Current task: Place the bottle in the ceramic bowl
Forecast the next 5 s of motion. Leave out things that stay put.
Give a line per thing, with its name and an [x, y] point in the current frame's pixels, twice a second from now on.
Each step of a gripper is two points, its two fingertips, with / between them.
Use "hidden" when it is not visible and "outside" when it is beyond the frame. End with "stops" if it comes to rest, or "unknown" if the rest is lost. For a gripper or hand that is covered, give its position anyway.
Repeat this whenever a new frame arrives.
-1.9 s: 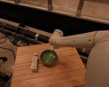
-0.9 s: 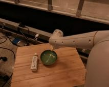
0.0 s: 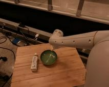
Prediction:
robot's right gripper: [52, 50]/[63, 46] [50, 50]/[61, 46] [46, 52]/[57, 47] [40, 59]/[52, 52] [38, 60]/[50, 53] [36, 61]/[47, 53] [26, 62]/[37, 53] [24, 62]/[36, 54] stops

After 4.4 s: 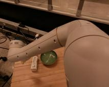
robot's right gripper: [24, 63]/[36, 54] [24, 62]/[36, 54] [24, 62]/[36, 54] [25, 62]/[36, 54] [28, 64]/[39, 57] [29, 66]/[39, 59] [26, 65]/[38, 58] [25, 66]/[36, 59] [26, 67]/[37, 61] [26, 67]/[37, 60] [27, 67]/[38, 60]

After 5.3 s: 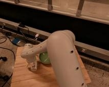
white labeled bottle: [34, 63] [33, 63] [32, 61] [30, 56] [36, 49] [44, 48] [44, 49] [48, 49] [50, 49] stops
robot's right gripper: [27, 66]/[38, 60] [31, 65]/[36, 63] [32, 62]/[32, 62] [31, 57]/[31, 56] [37, 50]/[37, 50] [45, 49]/[45, 49] [45, 49]/[45, 49] [50, 50]/[50, 50] [49, 50]/[52, 49] [46, 51]/[55, 48] [45, 51]/[56, 48]

